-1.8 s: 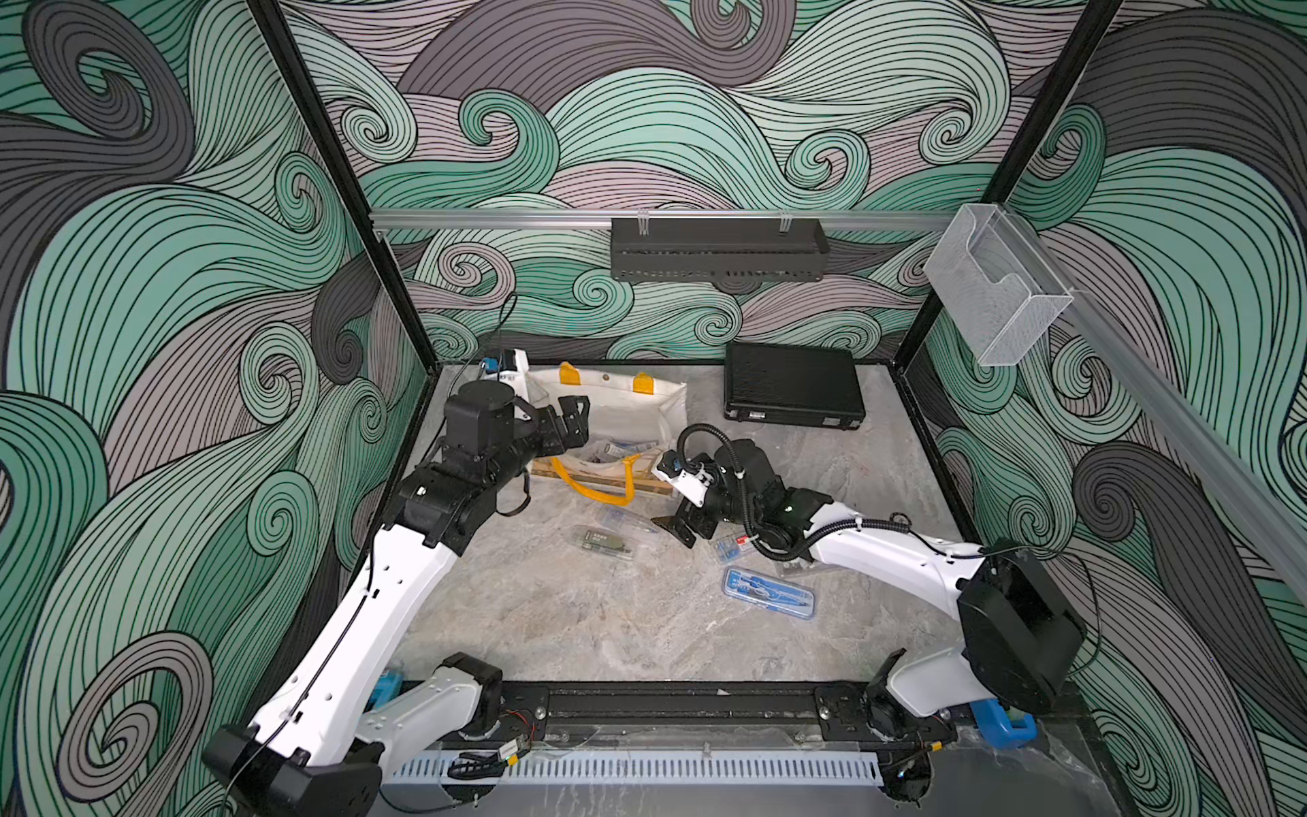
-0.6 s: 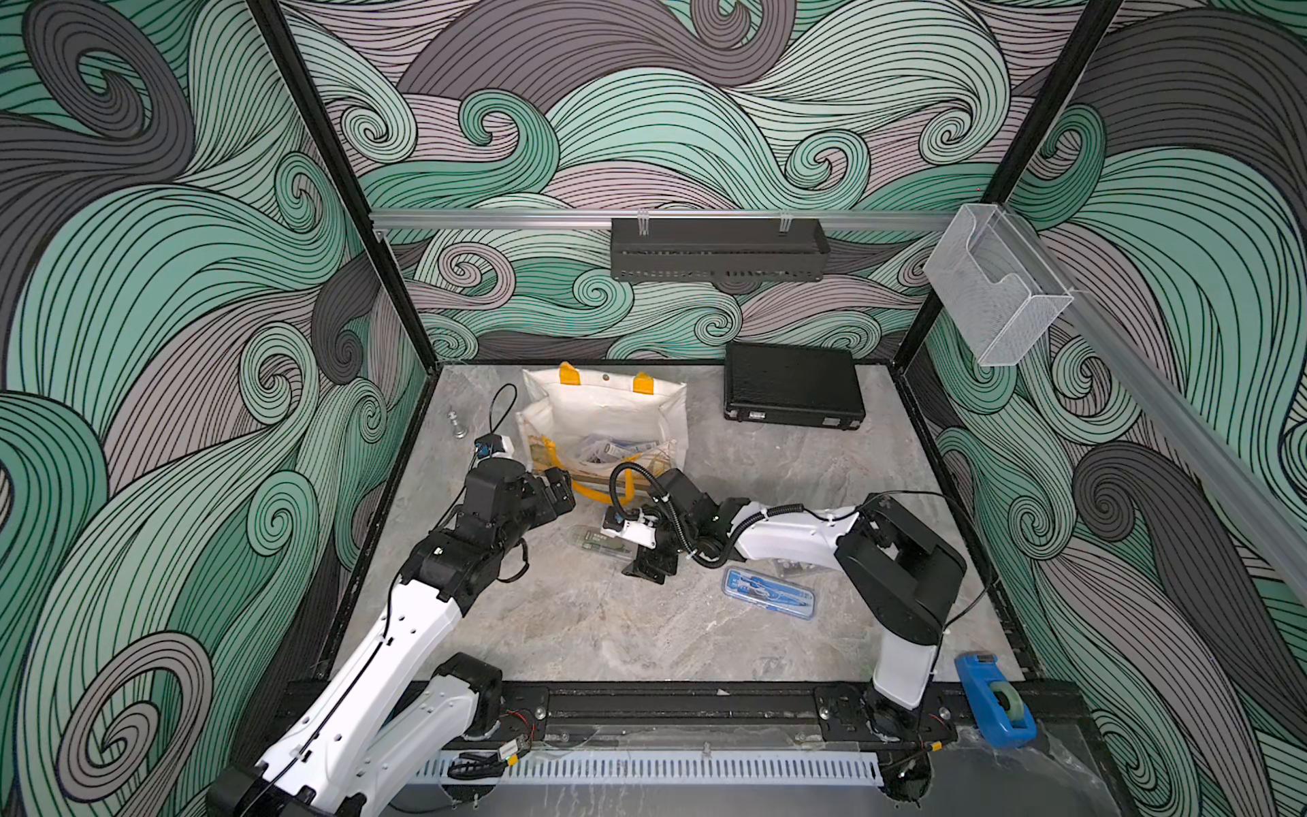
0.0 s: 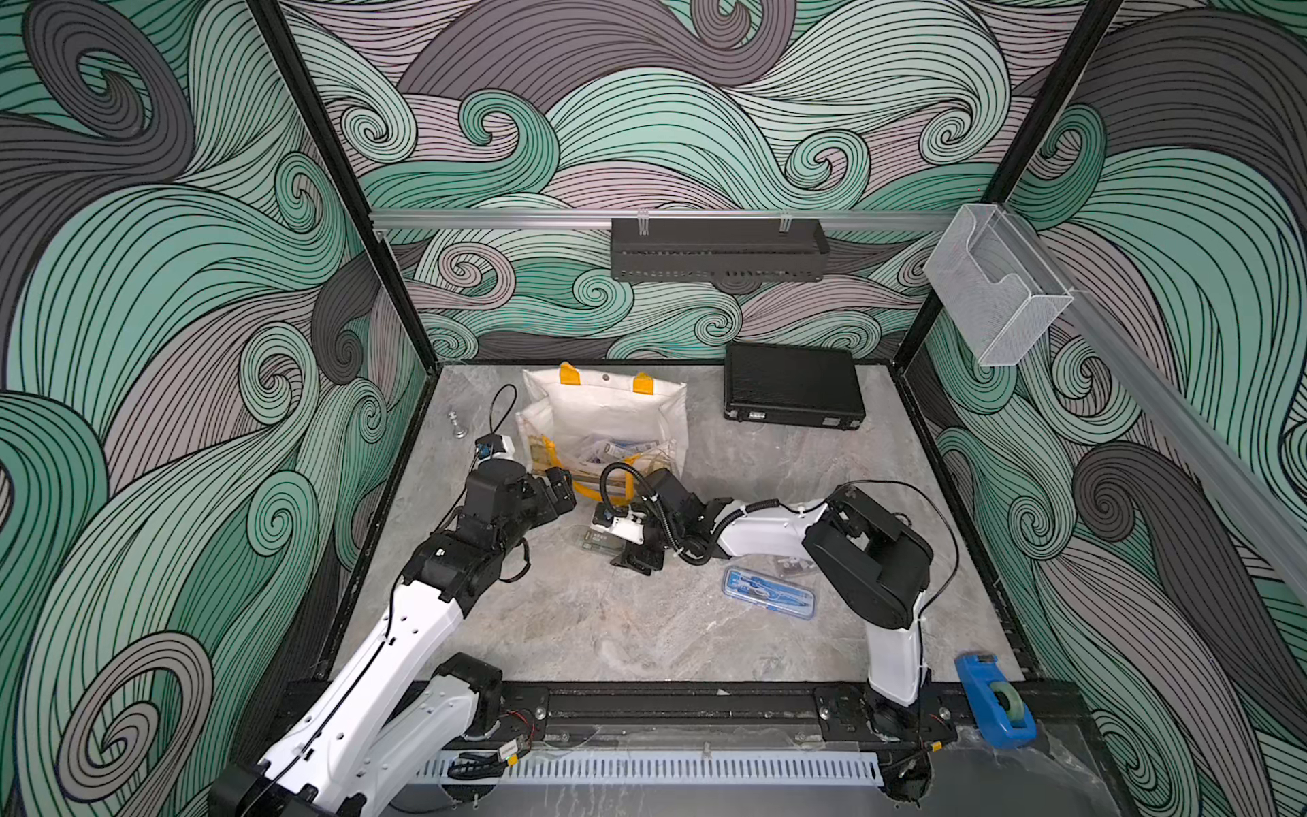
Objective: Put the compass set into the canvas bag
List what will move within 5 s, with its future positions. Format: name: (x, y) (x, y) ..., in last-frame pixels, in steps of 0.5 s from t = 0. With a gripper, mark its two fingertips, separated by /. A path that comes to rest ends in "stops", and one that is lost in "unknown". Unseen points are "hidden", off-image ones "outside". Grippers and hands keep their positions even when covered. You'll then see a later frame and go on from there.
clear compass case with olive contents: (607, 541) (604, 545) (600, 547) (590, 531) (610, 505) (625, 484) (626, 475) (665, 512) (693, 540) stops
robot's left gripper: (520, 494)/(568, 474) (520, 496)/(568, 475) (520, 497)/(567, 476) (523, 495)/(570, 475) (548, 484)/(590, 465) (589, 465)/(615, 450) (605, 457)/(616, 449) (608, 454)/(612, 451) (599, 459)/(612, 452) stops
robot's right gripper: (613, 563)/(619, 529) (607, 573)/(612, 541) (607, 565)/(612, 542) (614, 555)/(619, 531) (628, 523)/(635, 497) (636, 506)/(645, 480) (632, 495)/(641, 470) (625, 483)/(635, 461) (652, 480)/(671, 459) (680, 510)/(706, 499) (689, 538)/(721, 524)

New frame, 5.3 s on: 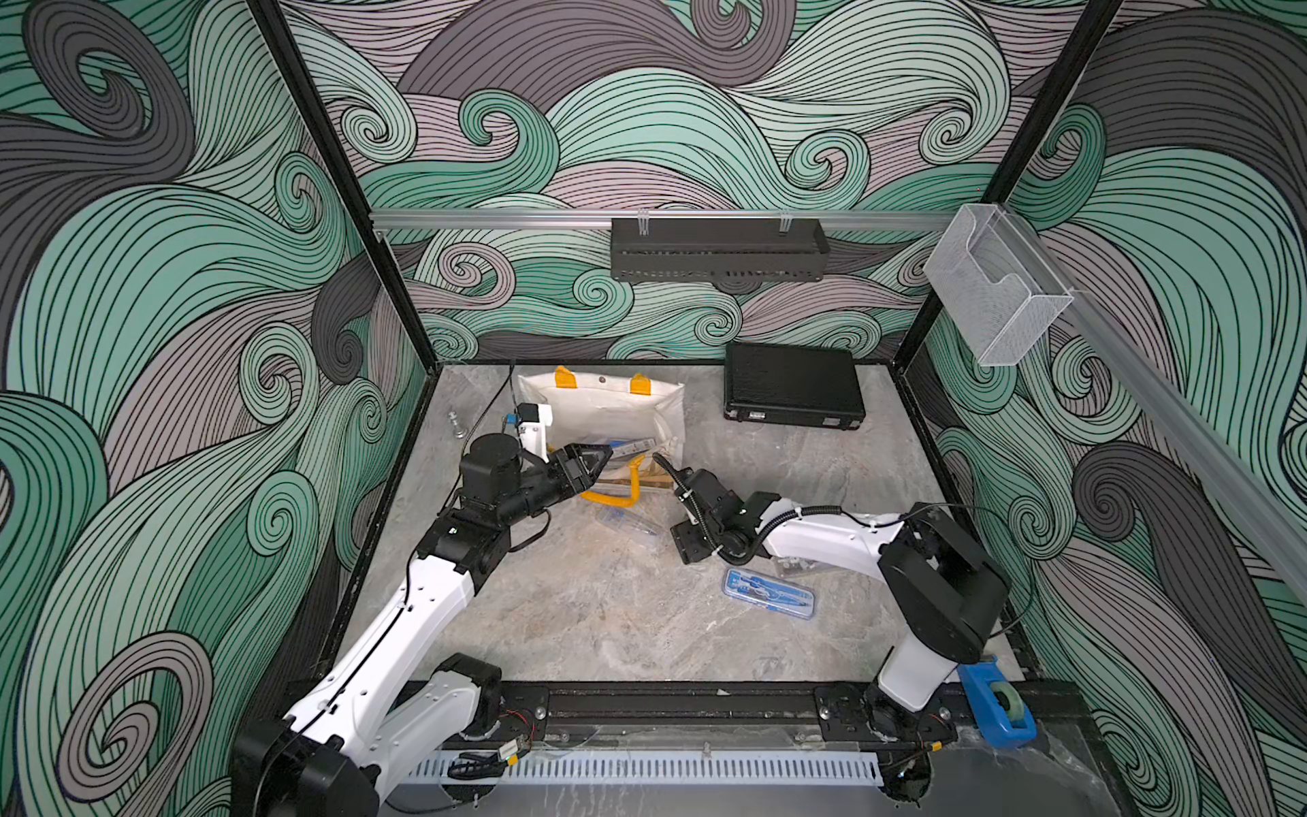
clear compass case with olive contents: hidden hidden hidden (681, 435) (615, 418) (602, 431) (602, 444) stops
robot's left gripper: (595, 458)/(610, 450) (593, 459)/(609, 452) (588, 458)/(605, 451) (580, 458)/(597, 451) (571, 468)/(588, 459) stops
robot's right gripper: (678, 542)/(709, 528) (687, 544)/(708, 535) (701, 520)/(722, 513) (678, 451)/(699, 439) (602, 446)/(617, 432) (608, 431)/(625, 420) (603, 424)/(625, 411) (622, 419)/(646, 400) (674, 485)/(697, 465) (657, 540)/(672, 514) (634, 544)/(648, 518)

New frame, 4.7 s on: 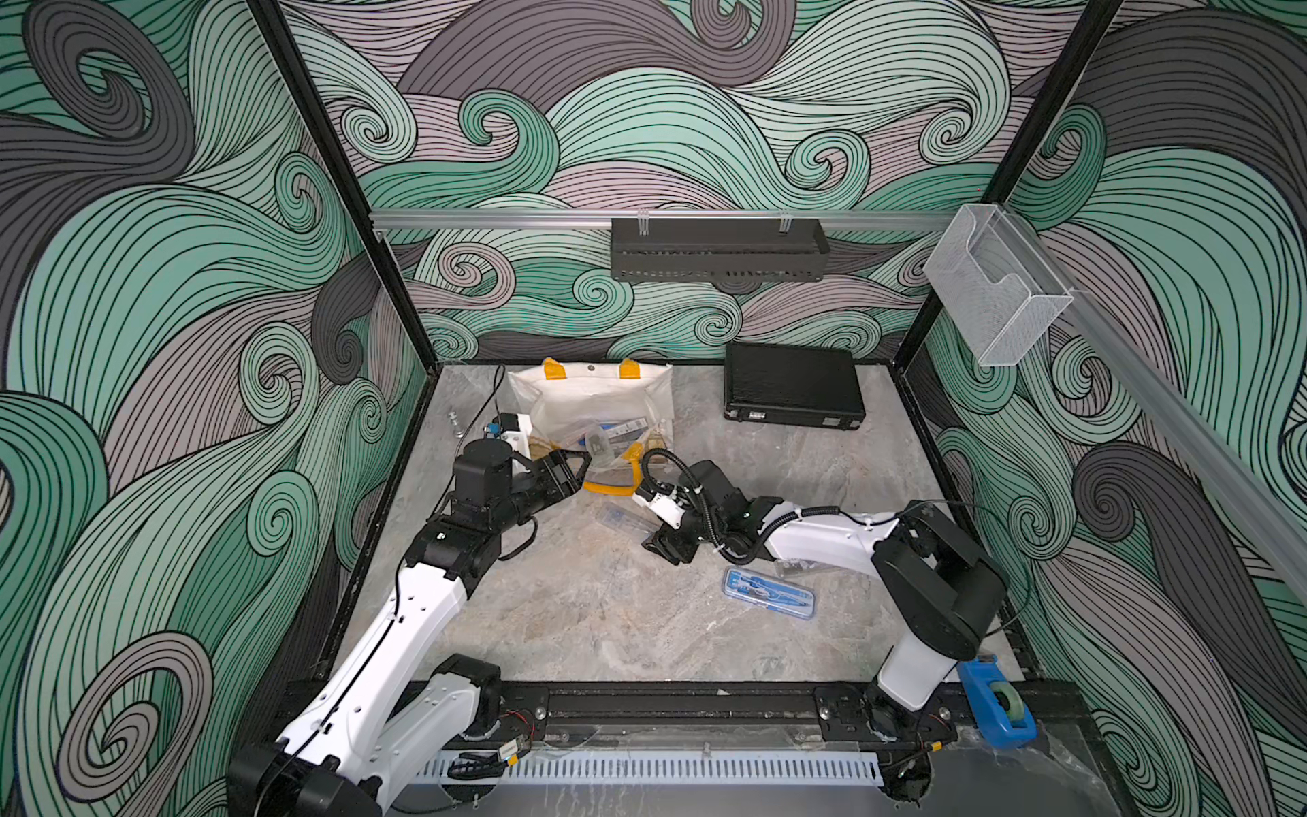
frosted clear compass case: (629, 523) (629, 523) (621, 523) (623, 519) (619, 498) (617, 482) (616, 473) (609, 455) (596, 417) (604, 433) (606, 441)
robot's left gripper: (566, 469)/(589, 456) (561, 469)/(585, 456) (560, 471)/(585, 458) (559, 471)/(585, 458) (558, 472)/(588, 456) (582, 467)/(605, 452) (598, 457)/(606, 452) (596, 453)/(601, 450) (589, 397)/(596, 394) (597, 410)/(606, 408) (584, 411)/(620, 406)
robot's right gripper: (644, 545)/(659, 519) (633, 549)/(646, 523) (636, 545)/(645, 527) (639, 545)/(648, 528) (639, 523)/(649, 504) (636, 502)/(647, 482) (627, 496)/(637, 476) (622, 501)/(649, 456) (689, 462)/(734, 434) (720, 497)/(765, 470) (726, 525)/(771, 504)

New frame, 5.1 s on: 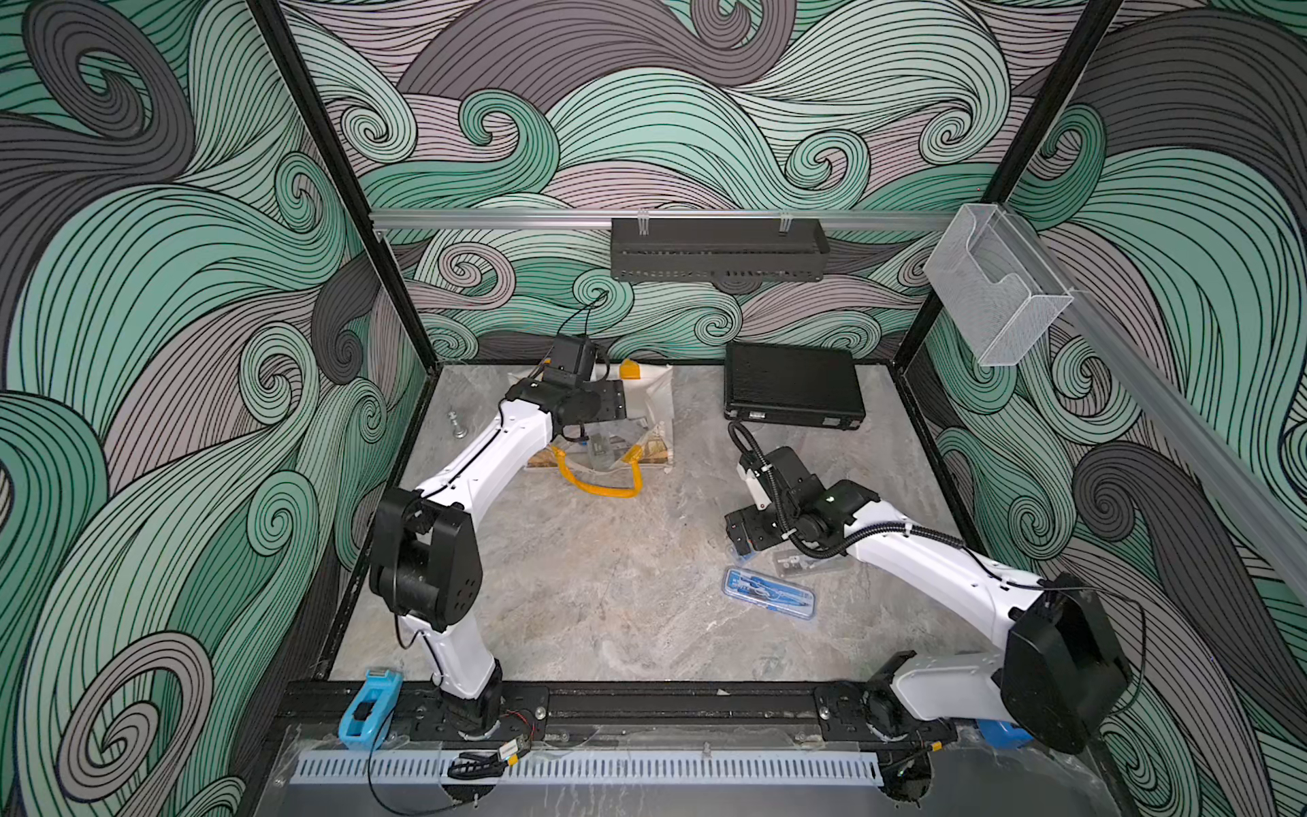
clear compass case with red label: (758, 539) hidden (749, 535) (740, 532) (731, 525) (698, 484) (684, 467) (684, 466) (678, 466) hidden (594, 437)
robot's left gripper: (586, 406)/(625, 401) (591, 418)/(630, 412) (585, 430)/(624, 424) (584, 437)/(624, 430) (590, 440)/(630, 431) (604, 442)/(639, 434) (650, 458)/(676, 455) (674, 449)/(681, 448) (671, 448)/(679, 447) (592, 399)/(602, 398) (577, 414)/(587, 413)
robot's right gripper: (730, 532)/(776, 514) (743, 546)/(792, 541) (728, 537)/(767, 534) (720, 534)/(753, 528) (720, 531)/(741, 526) (690, 491)/(705, 482) (674, 481)/(686, 470) (674, 478)/(687, 467) (668, 492)/(700, 462) (716, 506)/(761, 487) (737, 551)/(783, 540)

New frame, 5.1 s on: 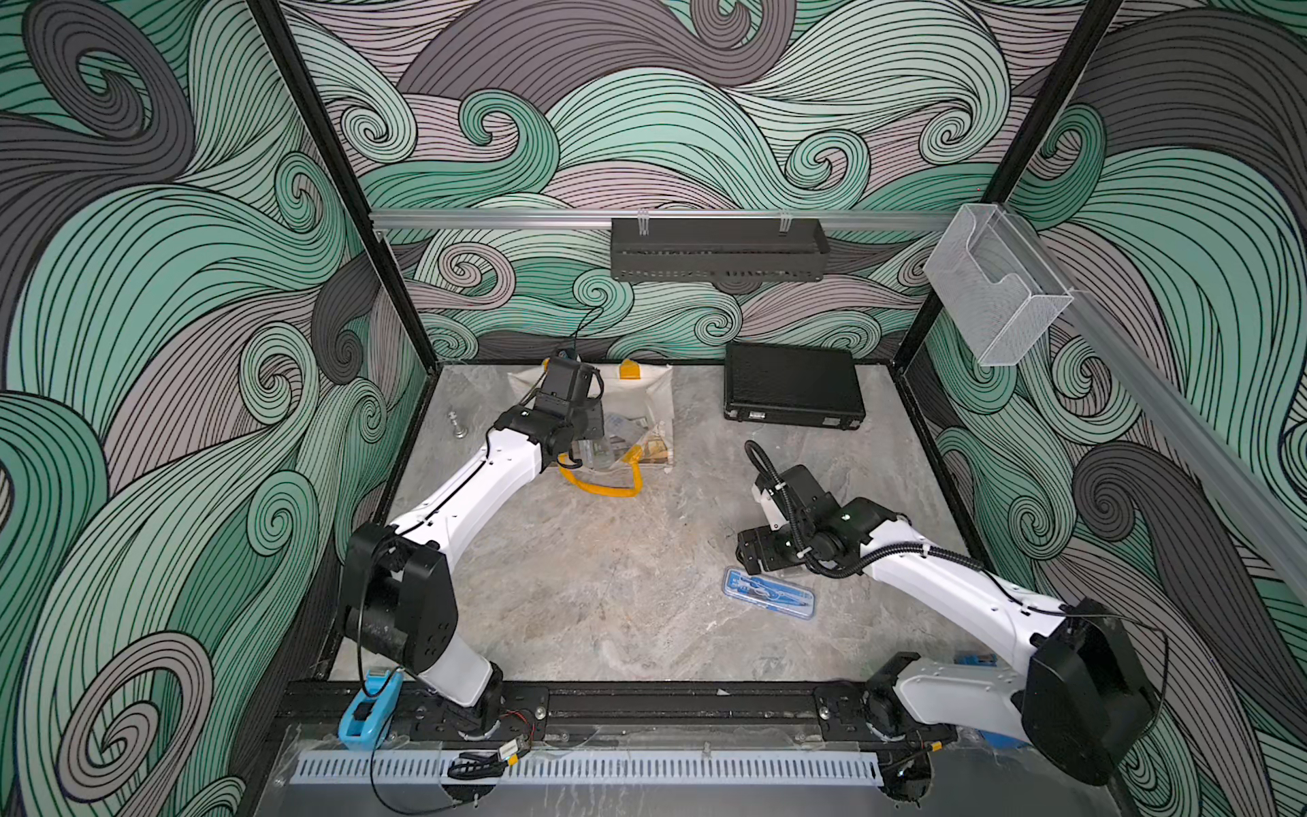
blue compass case: (768, 592) (768, 592) (768, 592) (768, 592) (768, 592) (770, 591) (759, 574) (724, 512) (689, 450) (677, 423) (679, 415)
robot's left gripper: (577, 414)/(588, 413) (566, 405)/(611, 402) (558, 434)/(605, 429) (544, 460)/(591, 454) (543, 462)/(590, 455) (542, 462)/(590, 455) (542, 463)/(591, 456) (554, 459)/(601, 457) (612, 469)/(652, 483) (646, 457)/(684, 473) (671, 426)/(693, 435)
robot's right gripper: (739, 556)/(783, 546) (719, 558)/(755, 538) (721, 566)/(736, 521) (755, 615)/(755, 571) (744, 609)/(746, 568) (735, 596)/(738, 568) (726, 585)/(731, 560) (686, 496)/(699, 476) (666, 424)/(683, 408) (661, 401)/(678, 386) (667, 394)/(684, 378)

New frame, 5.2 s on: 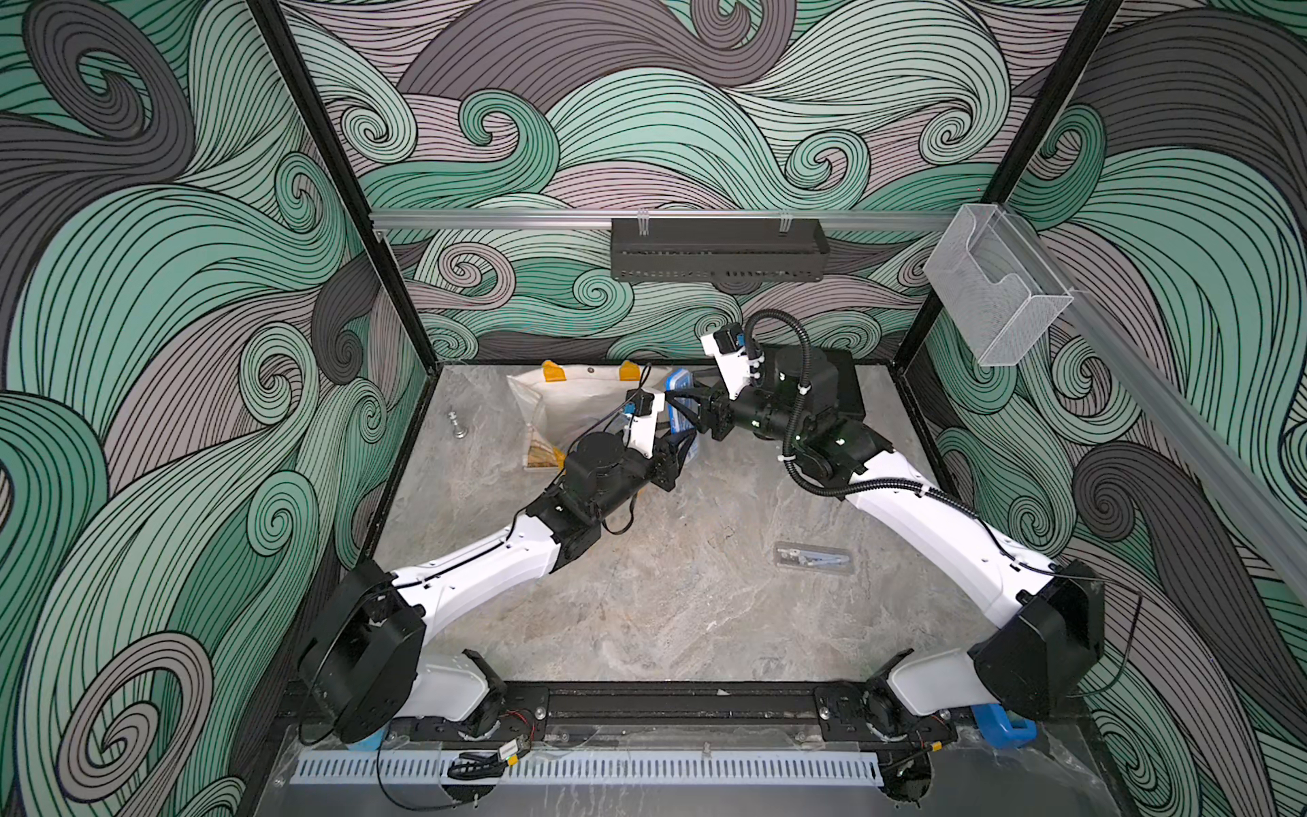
blue compass case: (680, 413) (682, 413) (631, 380) (596, 357) hidden hidden hidden (600, 421) (593, 423) stops
clear case with blue-silver compass: (813, 558) (813, 558) (813, 558) (813, 558) (813, 558) (813, 558) (813, 558) (813, 558) (812, 557) (807, 554) (788, 531)
robot's left gripper: (679, 424)/(695, 431) (684, 425)/(693, 429) (655, 414)/(665, 417) (589, 397)/(599, 398) (600, 415)/(611, 418) (588, 408)/(618, 412) (604, 404)/(646, 410) (609, 429)/(648, 436) (596, 432)/(637, 437) stops
robot's right gripper: (668, 393)/(685, 378) (670, 391)/(688, 376) (691, 392)/(735, 367) (726, 451)/(773, 427) (745, 478)/(791, 453) (746, 498)/(783, 463) (777, 547)/(790, 499) (806, 580)/(816, 538) (802, 577)/(808, 545) (792, 564)/(796, 544) (753, 508)/(762, 490)

